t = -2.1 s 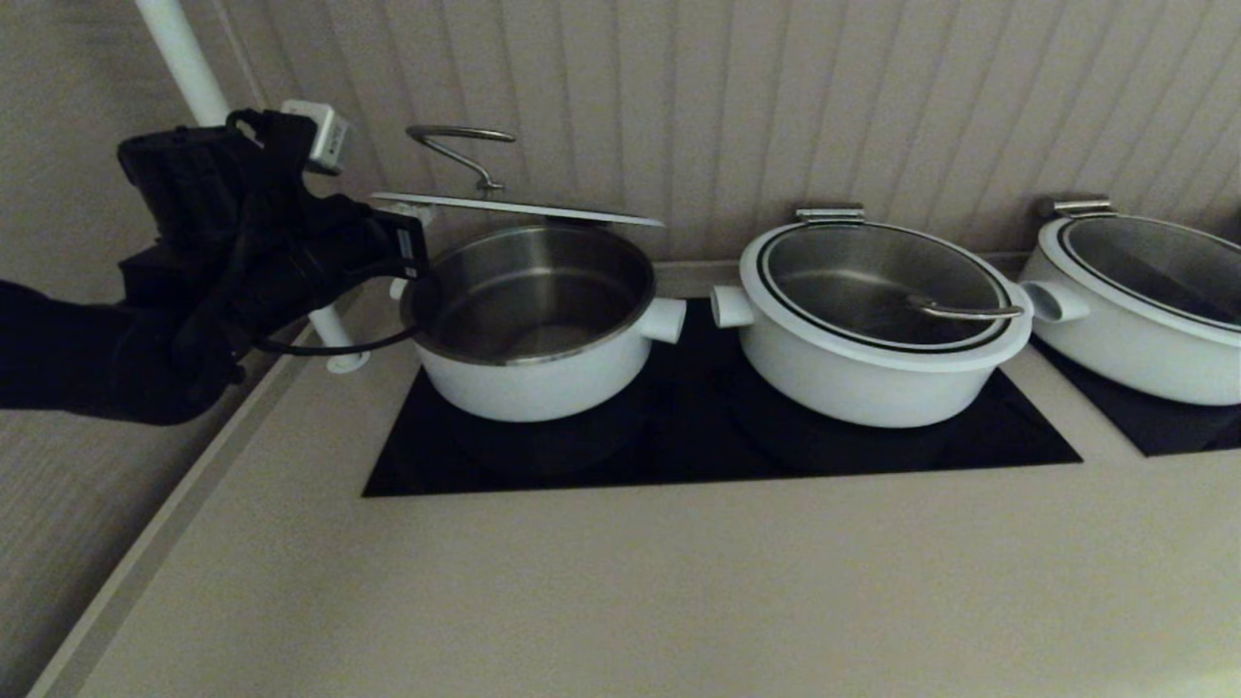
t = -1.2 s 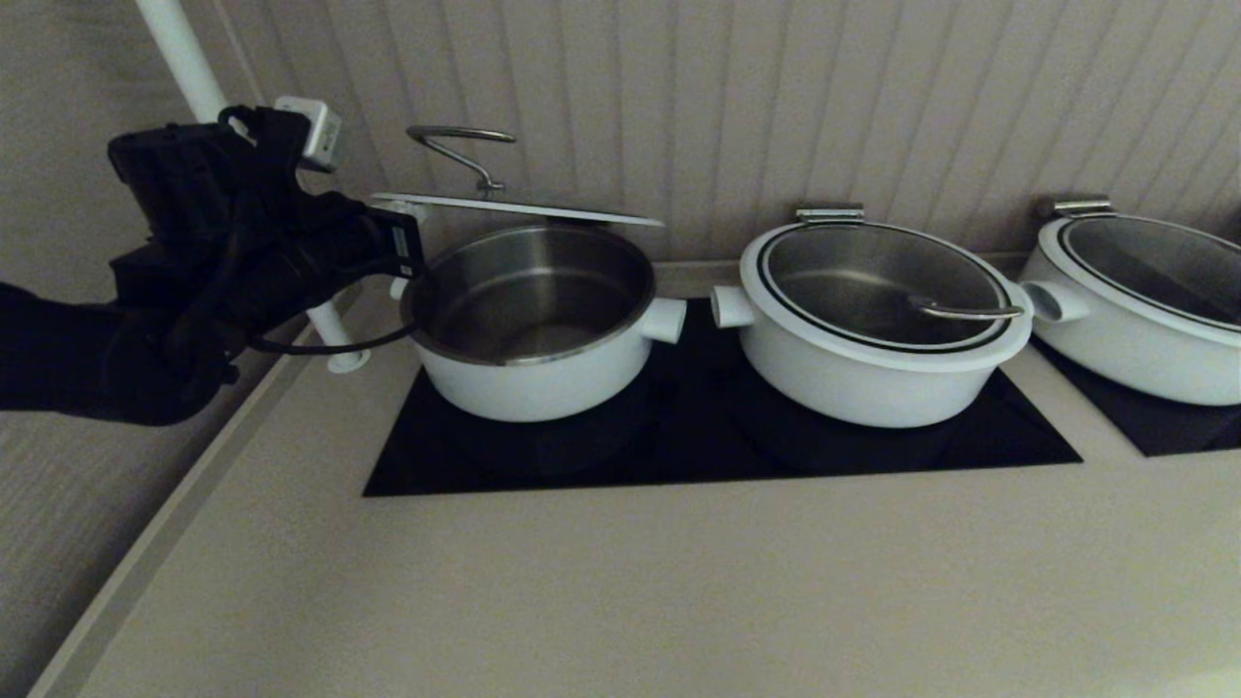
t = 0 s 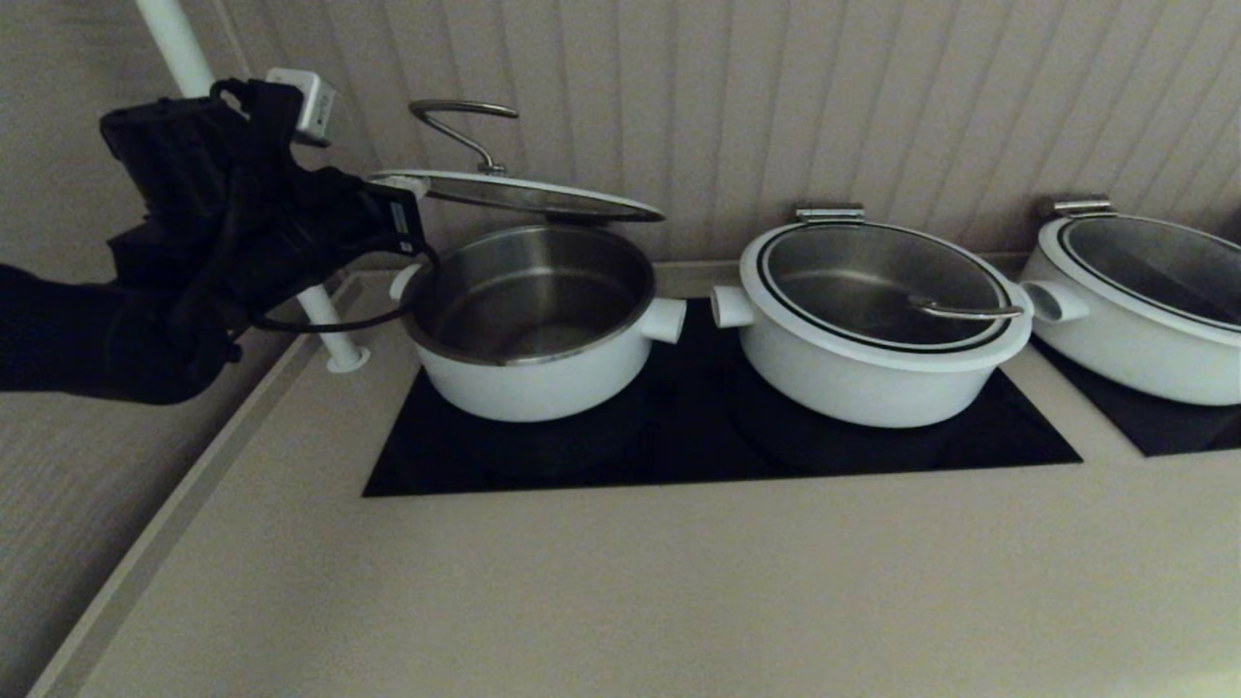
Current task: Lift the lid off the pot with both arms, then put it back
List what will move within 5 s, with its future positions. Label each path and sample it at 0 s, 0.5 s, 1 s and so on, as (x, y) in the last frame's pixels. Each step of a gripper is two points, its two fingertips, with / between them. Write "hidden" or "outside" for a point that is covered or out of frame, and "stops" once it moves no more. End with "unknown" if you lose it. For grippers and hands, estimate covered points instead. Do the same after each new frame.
glass pot lid with metal handle: (516, 194) (516, 187) (517, 175) (520, 160) (522, 148) stops
robot's left gripper: (423, 166)/(426, 166) (426, 164)/(429, 164) (427, 139)/(430, 140) (428, 105)/(430, 106) (438, 78)/(441, 78) (441, 57)/(445, 57) (443, 53)/(446, 54) (446, 62)/(449, 62) (443, 60)/(446, 60) (440, 82)/(443, 82) (435, 77)/(438, 78)

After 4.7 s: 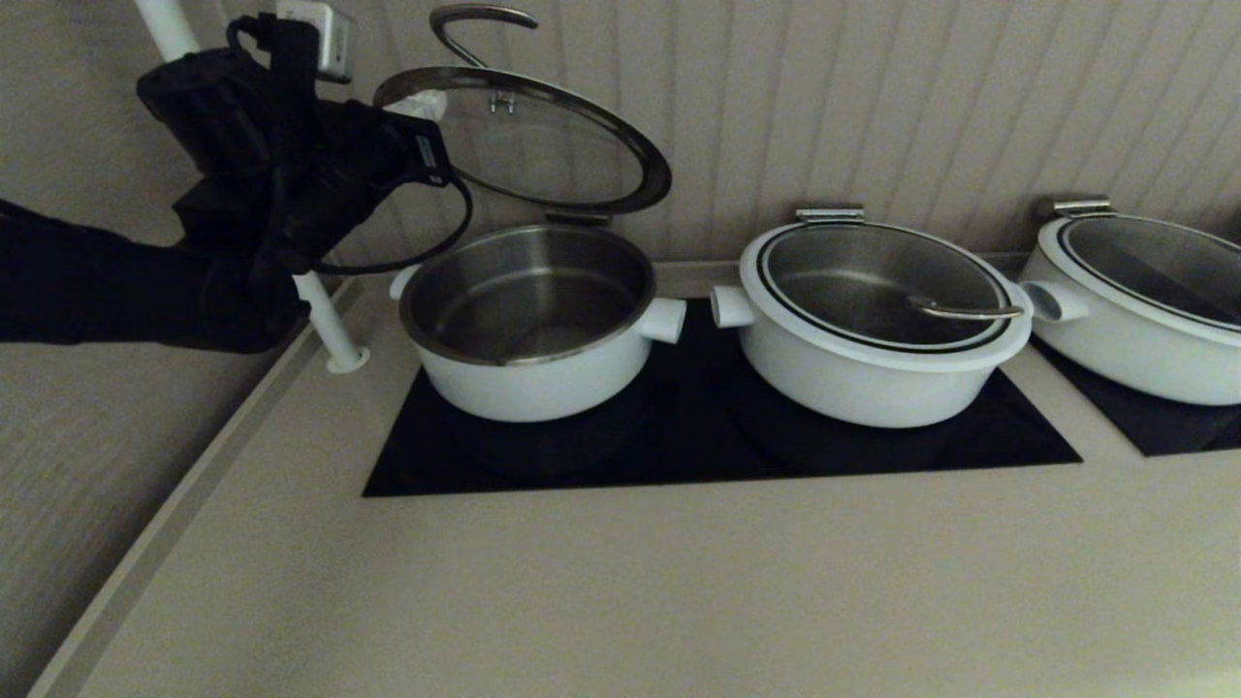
robot's left gripper: (437, 85)/(441, 85) (435, 79)/(438, 79) (433, 98)/(436, 99) (407, 143)/(410, 143) (399, 139)/(403, 139) (310, 78)/(313, 78) (281, 11)/(285, 11) (301, 37)/(305, 38) (342, 34)/(345, 35) outside outside

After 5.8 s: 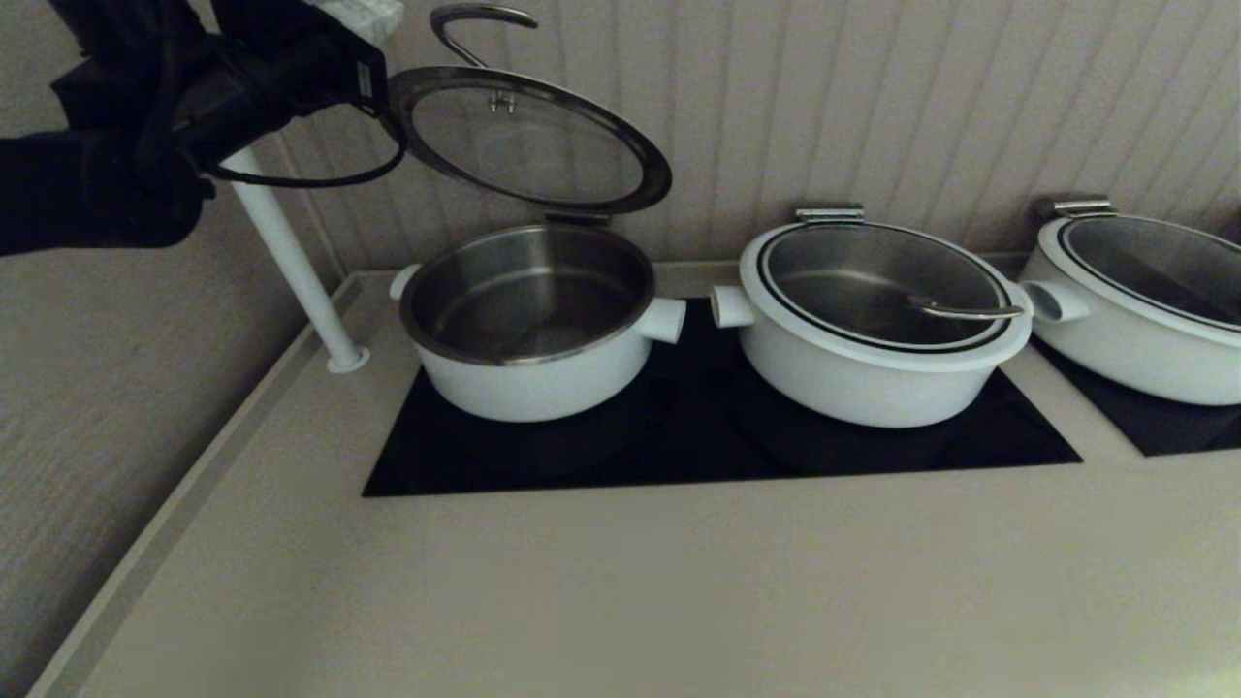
glass pot lid with metal handle: (522, 140) (522, 140) (522, 140) (522, 142) (522, 147) (522, 147) (521, 148) (521, 149) (520, 150) (519, 155) (517, 169)
robot's left gripper: outside (414, 8)/(418, 10) (430, 30)/(433, 32) (434, 43)/(437, 45) (429, 55)/(433, 57) (419, 42)/(422, 44) (414, 12)/(417, 14) (427, 18)/(430, 20) (436, 41)/(439, 43) (438, 58)/(441, 60) (441, 78)/(444, 80)

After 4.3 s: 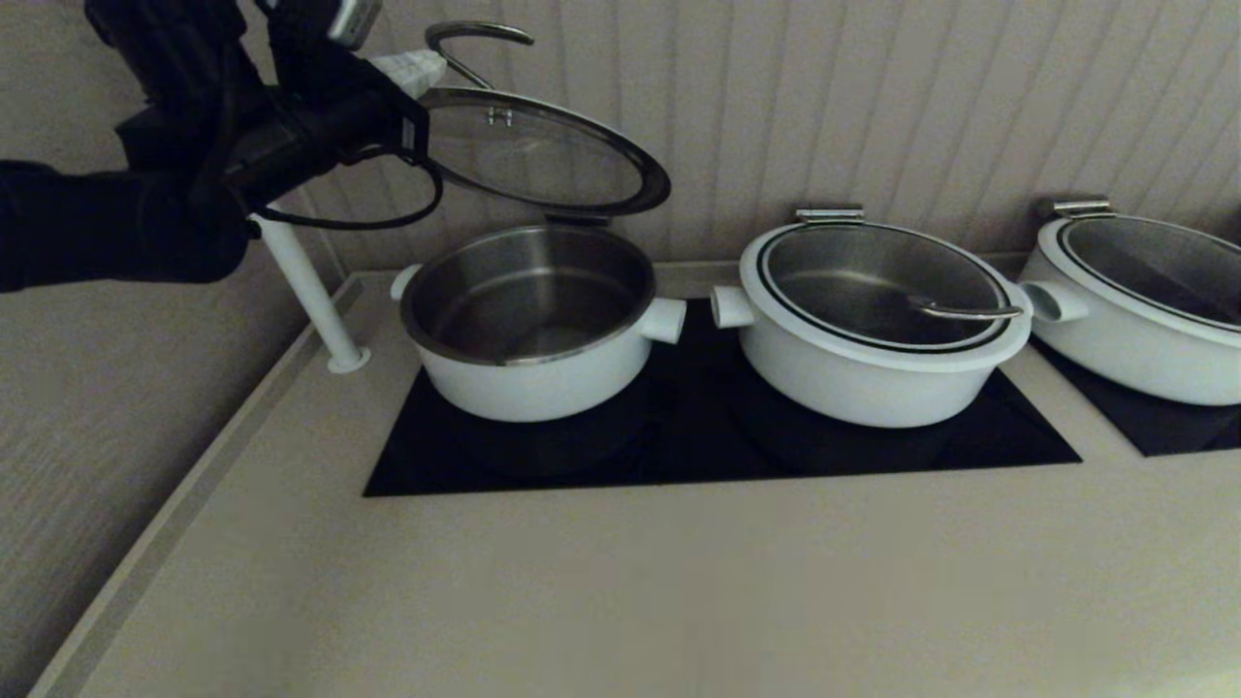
glass pot lid with metal handle: (520, 151) (518, 159) (516, 181) (516, 183) (516, 185) (516, 186) (516, 186) (516, 194) (517, 206) (518, 217) (518, 229)
robot's left gripper: (439, 53)/(442, 55) (438, 67)/(442, 70) (442, 86)/(445, 88) (439, 105)/(442, 107) (434, 114)/(436, 116) (429, 125)/(432, 127) (430, 126)/(432, 128) (436, 137)/(439, 139) (442, 160)/(444, 162) (445, 180)/(447, 181) (446, 206)/(448, 208)

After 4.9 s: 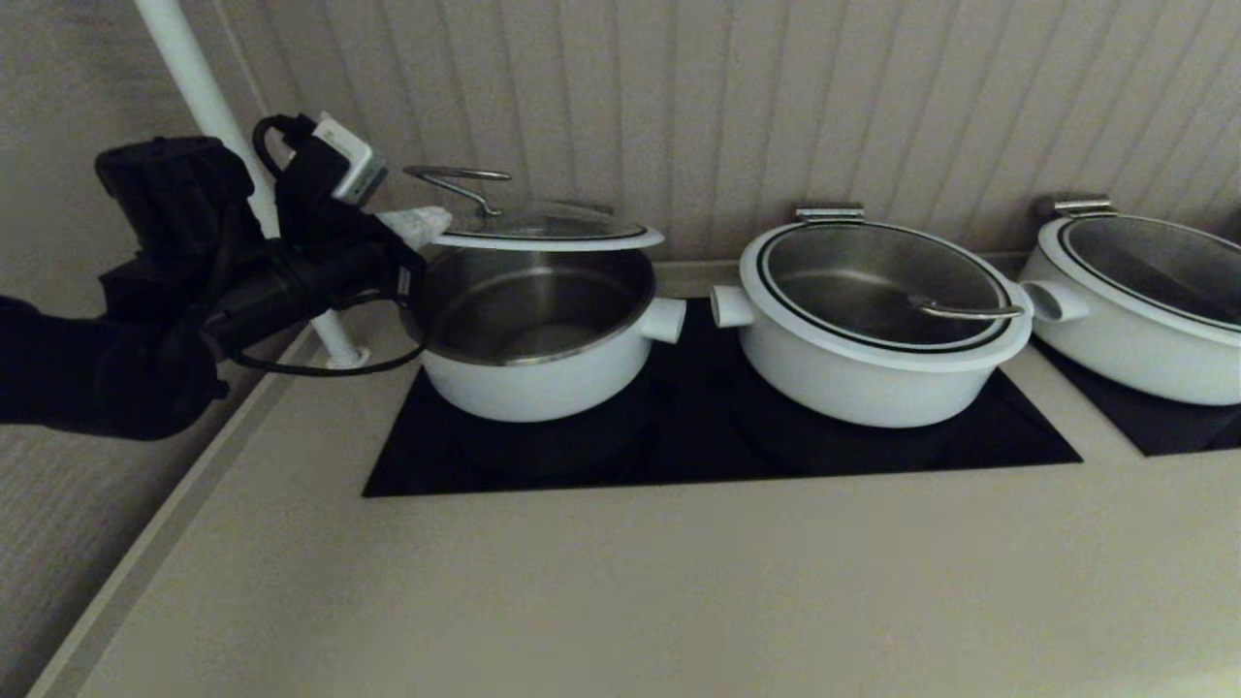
glass pot lid with metal handle: (518, 227) (518, 240) (518, 250) (518, 253) (520, 264) (522, 268) (524, 276) (526, 284) stops
robot's left gripper: (446, 203)/(448, 205) (448, 227)/(451, 228) (450, 250)/(453, 252) (449, 260)/(451, 261) (452, 279)/(454, 280) (457, 284)/(459, 286) (467, 298)/(470, 300) (481, 317)/(483, 319) (483, 340)/(486, 342) stops

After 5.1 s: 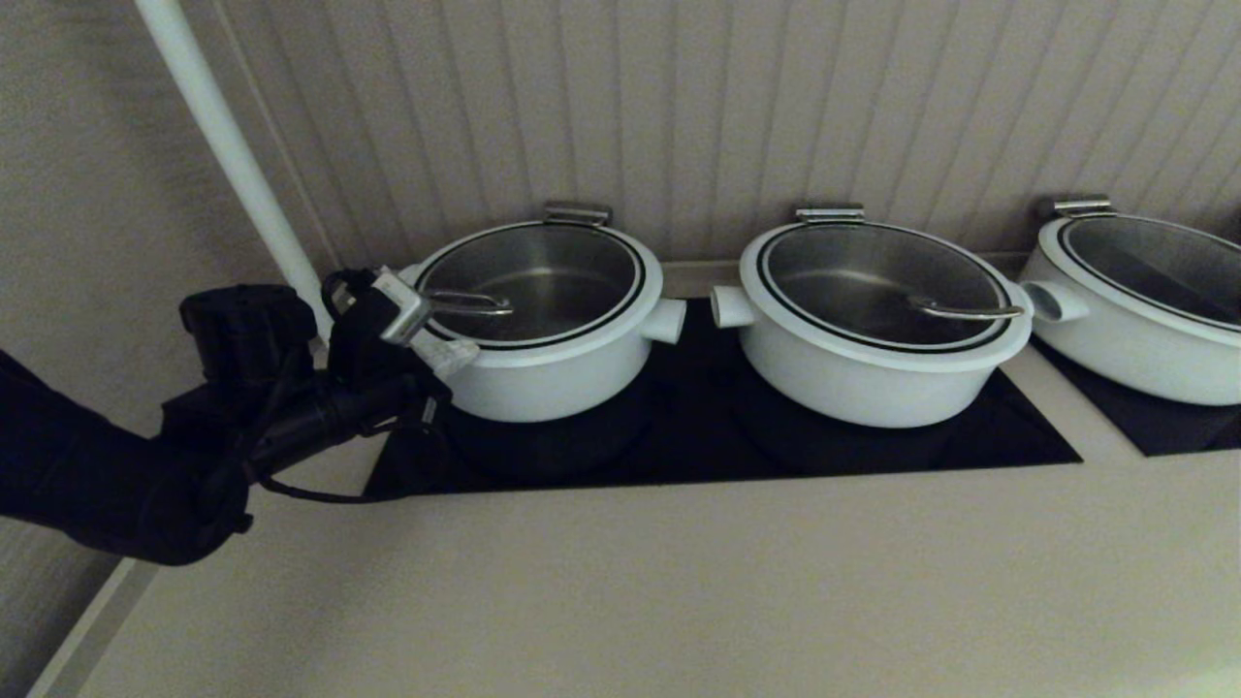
robot's left gripper: (476, 338)/(478, 339) (458, 345)/(461, 347) (425, 356)/(428, 357) (389, 365)/(391, 366) (365, 404)/(368, 405) (318, 502)/(322, 504) (231, 655)/(235, 658) outside outside stops

